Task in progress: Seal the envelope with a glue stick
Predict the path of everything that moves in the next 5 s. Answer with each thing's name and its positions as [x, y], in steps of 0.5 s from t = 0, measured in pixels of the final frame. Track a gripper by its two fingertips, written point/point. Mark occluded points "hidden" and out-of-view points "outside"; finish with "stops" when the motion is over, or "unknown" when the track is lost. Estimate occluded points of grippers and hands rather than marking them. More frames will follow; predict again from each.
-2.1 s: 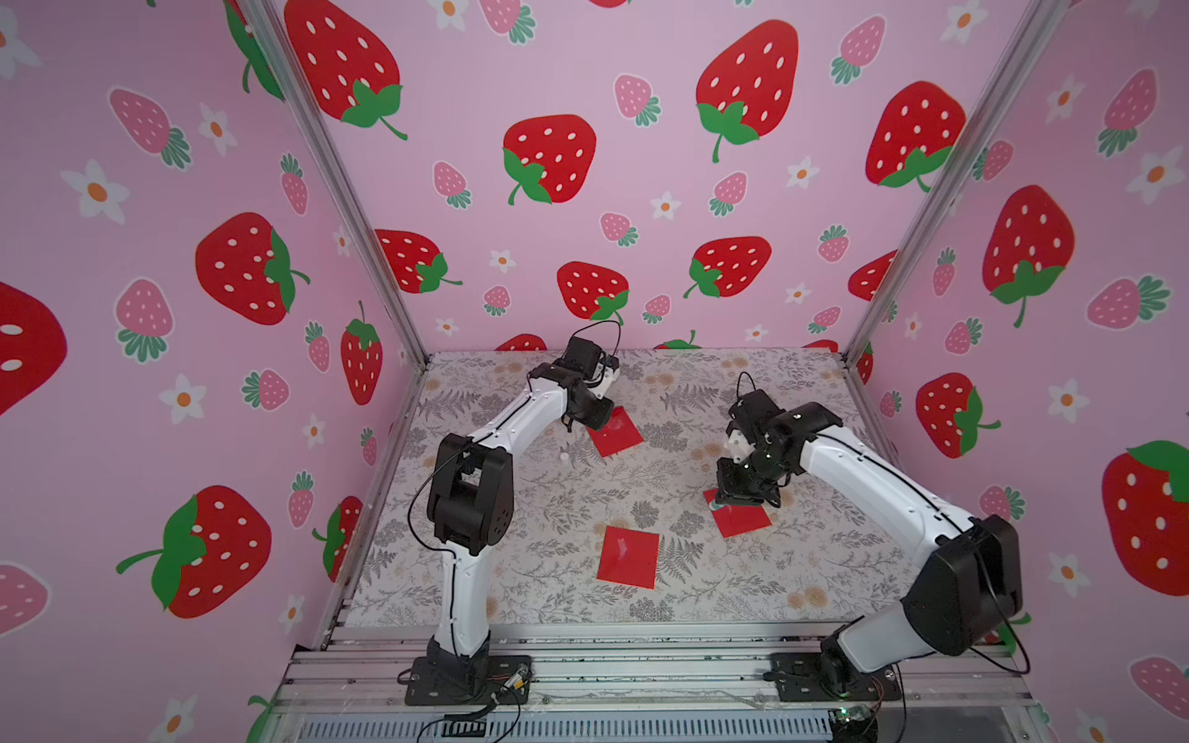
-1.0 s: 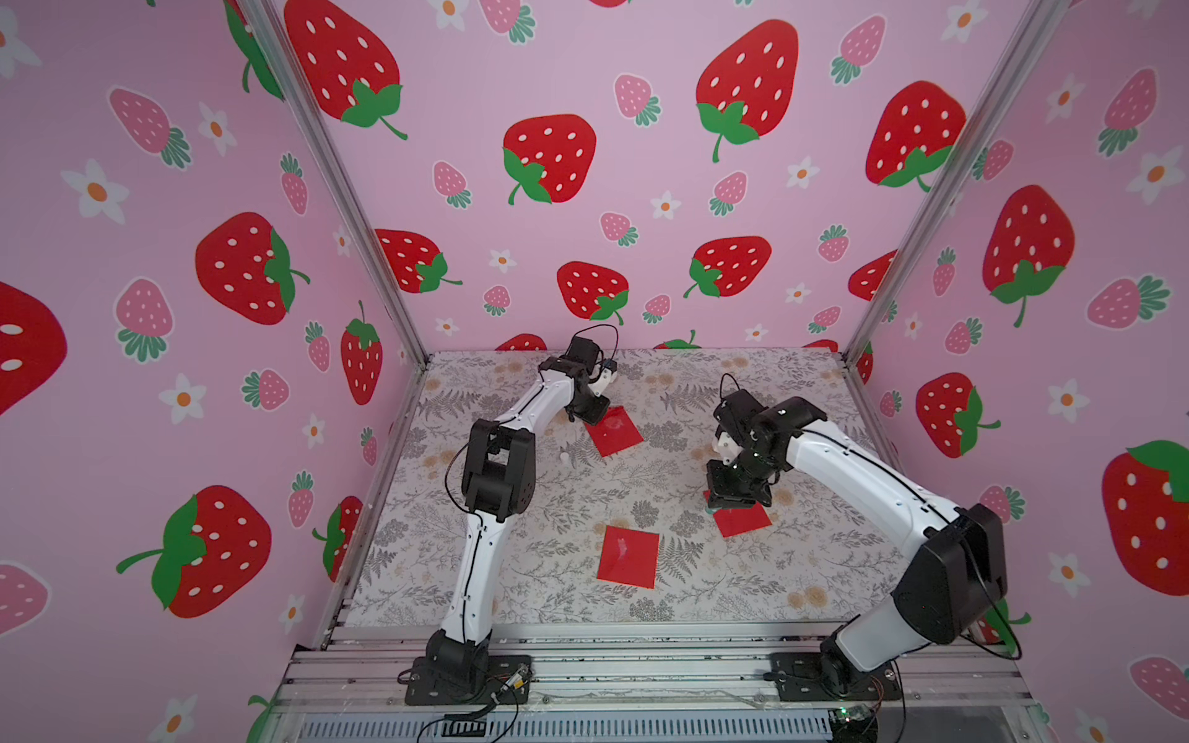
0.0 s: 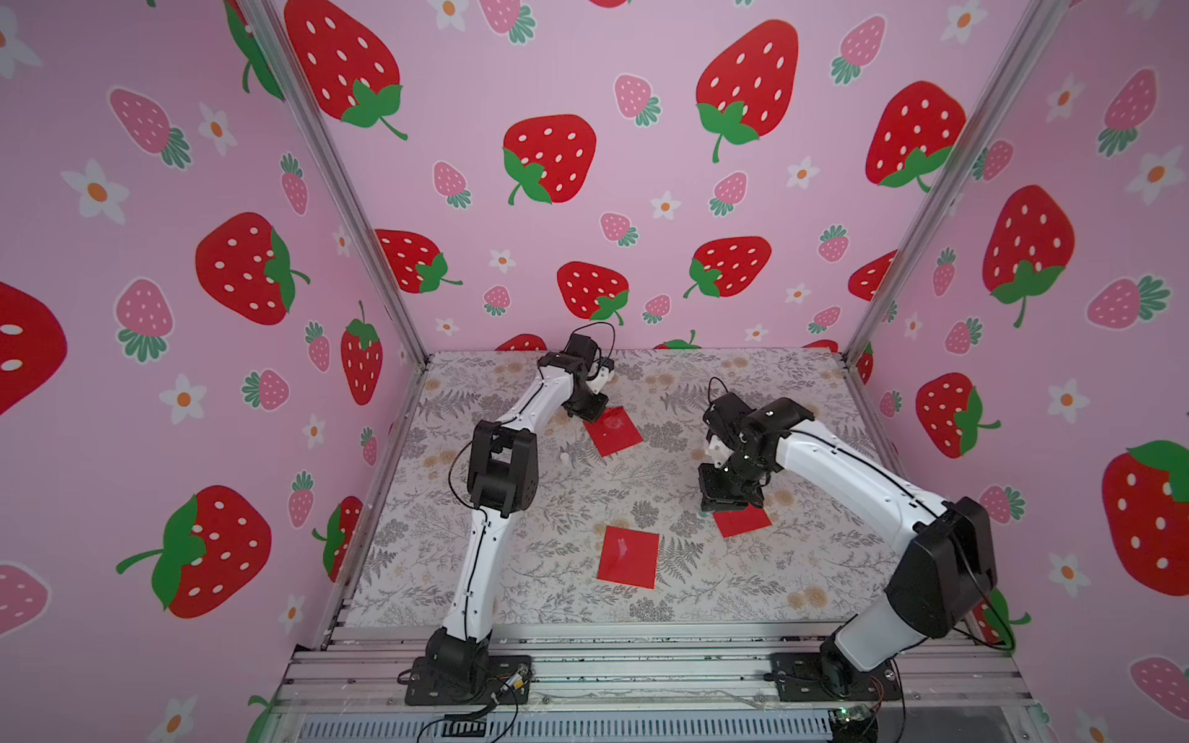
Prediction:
red envelope: [613, 431] [615, 431] [621, 425] [646, 464] [676, 507] [677, 513] stops
white and teal glue stick: [708, 507] [708, 507] [708, 507] [711, 498] [713, 496] [701, 497] [684, 494] [679, 495] stops
robot's left gripper: [592, 413]/[600, 417] [593, 416]/[600, 419] [600, 425]/[601, 426] [623, 463]/[624, 463] [651, 510]/[652, 510] [646, 515]/[652, 517] [648, 518]/[653, 519] [648, 524]/[649, 524] stops
robot's right gripper: [712, 509]/[721, 509] [711, 510]/[720, 510] [712, 509]/[720, 509] [721, 499]/[729, 499] [722, 496]/[730, 496] [707, 493]/[715, 493] [692, 491]/[699, 491] [685, 491]/[692, 490] stops

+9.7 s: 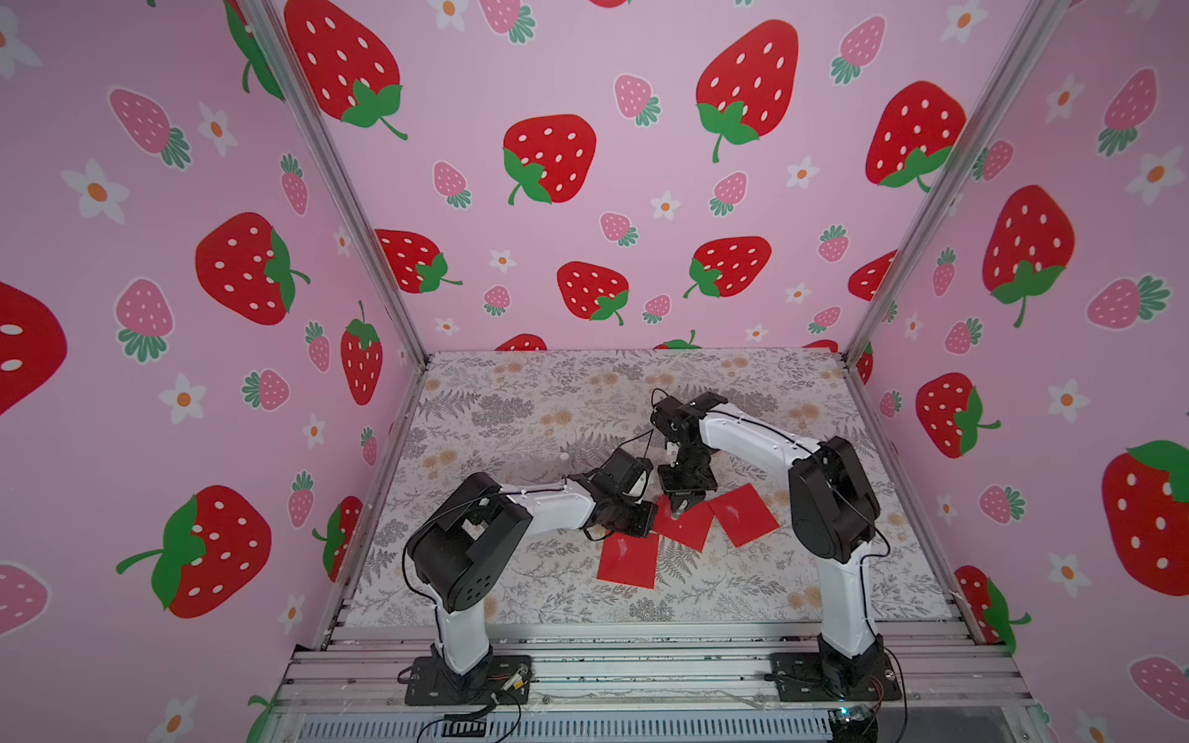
red envelope: [684, 522] [684, 522] [684, 522] [680, 524] [678, 520] [677, 517] [676, 516] [676, 515] [674, 515] [667, 516] [639, 502]
red envelope: [745, 515] [745, 515] [745, 515] [745, 518] [739, 514] [734, 509] [732, 507] [732, 507] [734, 507] [730, 513] [695, 496]
white and teal glue stick: [680, 503] [677, 505] [682, 502] [685, 508] [681, 511] [675, 509] [670, 509] [665, 509] [663, 507] [676, 503] [710, 485]
robot's left gripper: [652, 526]/[652, 527] [652, 526]/[652, 527] [652, 526]/[652, 526] [650, 527]/[650, 527] [650, 528]/[650, 528] [649, 527]/[650, 527] [649, 527]/[650, 527] [649, 527]/[650, 527] [648, 526]/[649, 527] [635, 525]/[636, 525] [605, 510]/[615, 513]
robot's right gripper: [667, 509]/[675, 509] [681, 500]/[689, 499] [689, 494]/[696, 493] [687, 499]/[695, 499] [683, 494]/[691, 493] [670, 494]/[678, 494] [657, 495]/[664, 495] [674, 490]/[682, 489] [659, 492]/[666, 492] [678, 499]/[686, 500] [716, 479]/[723, 482]

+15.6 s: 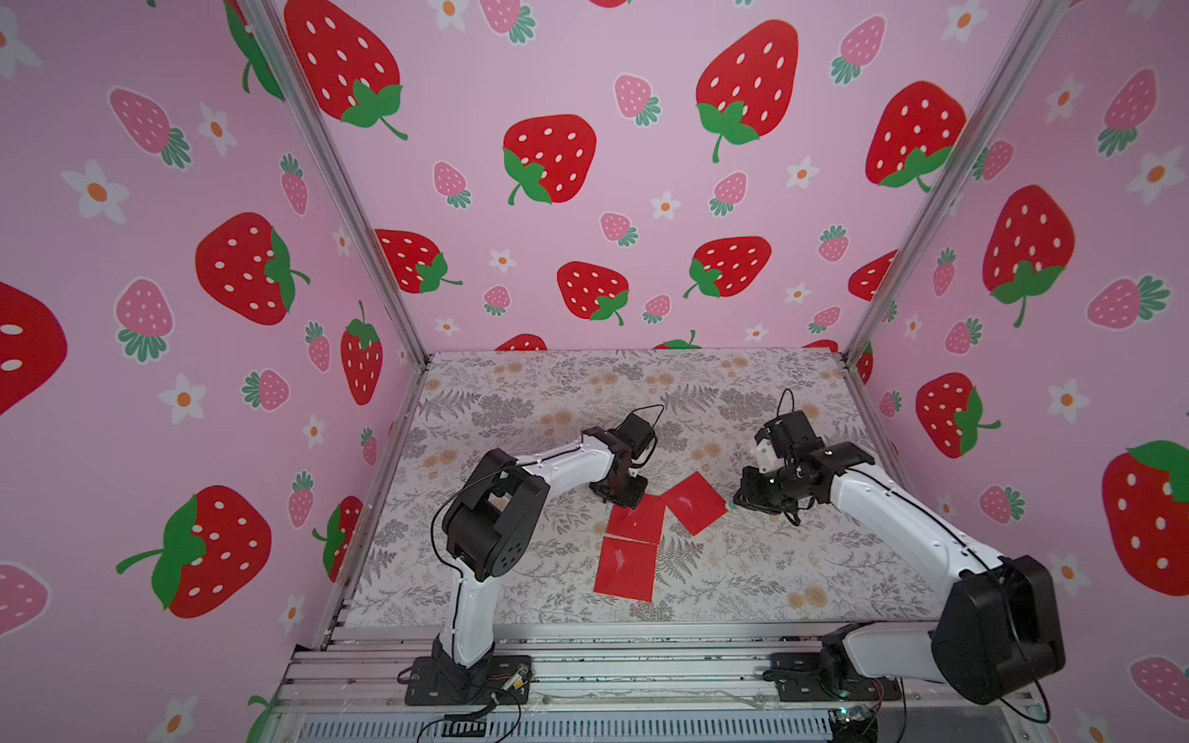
white and teal glue stick: [739, 500] [739, 496] [745, 437] [749, 384] [751, 360] [749, 348] stops
robot's left gripper: [623, 499]/[627, 501] [621, 498]/[627, 502] [641, 449]/[655, 454] [694, 388]/[709, 386] [727, 354]/[738, 353] [743, 347]/[752, 347] stops
robot's right gripper: [732, 497]/[740, 499] [732, 495]/[740, 497] [740, 452]/[747, 454] [757, 362]/[765, 361] [754, 350]/[762, 344] [740, 360]/[747, 352] [737, 366]/[747, 356] stops

